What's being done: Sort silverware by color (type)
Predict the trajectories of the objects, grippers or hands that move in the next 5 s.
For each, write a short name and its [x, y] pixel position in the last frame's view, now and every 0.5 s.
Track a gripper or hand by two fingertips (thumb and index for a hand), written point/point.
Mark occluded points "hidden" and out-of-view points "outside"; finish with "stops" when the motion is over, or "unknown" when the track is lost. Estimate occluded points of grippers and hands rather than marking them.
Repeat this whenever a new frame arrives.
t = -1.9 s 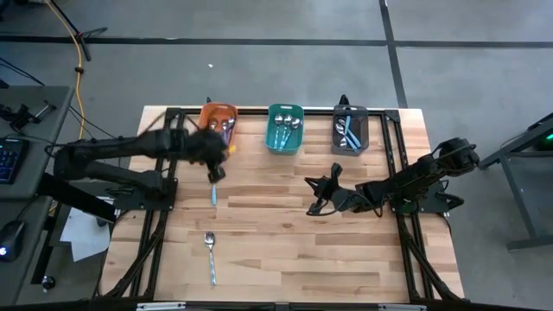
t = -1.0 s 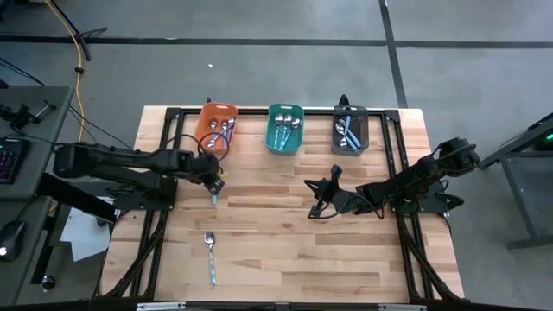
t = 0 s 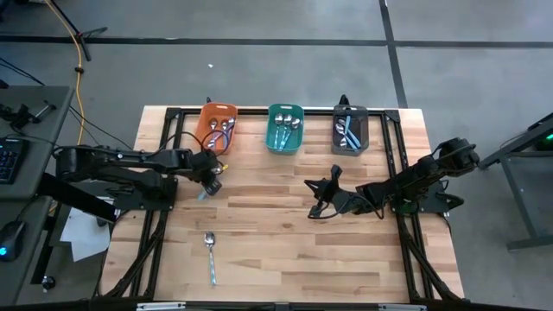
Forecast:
blue-handled spoon: [211, 183] [222, 191] [240, 190] [249, 184] [259, 185] [263, 186] [269, 183] [298, 165] [327, 147] [345, 136] [346, 136]
robot's left gripper: [213, 179]/[214, 180] [228, 188]/[228, 189] [245, 191]/[245, 191] [251, 182]/[251, 182] [261, 187]/[261, 187] [264, 189]/[264, 189] [260, 182]/[260, 187] stops
robot's right gripper: [304, 182]/[304, 182] [303, 184]/[303, 184] [300, 187]/[300, 187] [282, 197]/[283, 195] [260, 198]/[261, 188] [256, 195]/[256, 195] [266, 187]/[266, 187] [323, 143]/[323, 143] [346, 129]/[346, 129] [346, 135]/[347, 134] [339, 129]/[341, 127]

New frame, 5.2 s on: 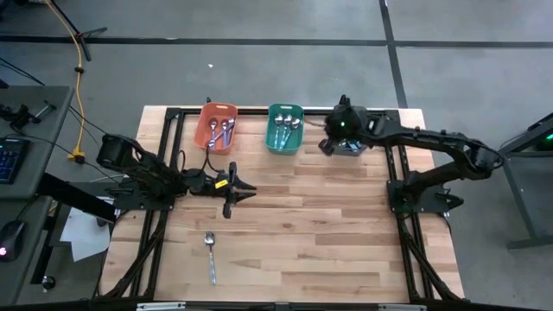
teal-handled spoon: [211, 257] [211, 257] [211, 257] [211, 257] [217, 255] [233, 248] [274, 197] [276, 142] [279, 138] [282, 135] [284, 134]
robot's left gripper: [257, 190]/[257, 194] [248, 208]/[248, 208] [219, 226]/[219, 232] [207, 225]/[208, 235] [208, 230]/[208, 235] [221, 228]/[221, 228] [250, 186]/[250, 186] [255, 127]/[255, 127] [266, 108]/[266, 108] [268, 114]/[268, 115] [282, 113]/[282, 115]
robot's right gripper: [326, 129]/[326, 129] [303, 156]/[303, 156] [303, 170]/[303, 170] stops

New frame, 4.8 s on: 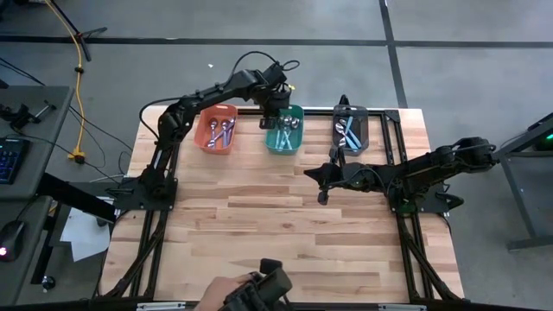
human hand: [241, 289]/[252, 276] [240, 301]/[243, 290] [256, 309]/[263, 306] outside outside outside outside outside outside outside [20, 269]/[0, 275]
robot's left gripper: [277, 112]/[277, 114] [289, 120]/[289, 120] [291, 129]/[291, 129] [263, 155]/[263, 155] [237, 171]/[237, 171] [231, 181]/[231, 181] [222, 170]/[222, 170] [217, 163]/[217, 163] stops
robot's right gripper: [304, 173]/[304, 173] [306, 172]/[306, 172] [314, 174]/[314, 174] [323, 175]/[323, 175] [328, 174]/[328, 174] [330, 167]/[330, 167] [334, 158]/[334, 158] [341, 149]/[341, 149] [352, 143]/[352, 143] stops

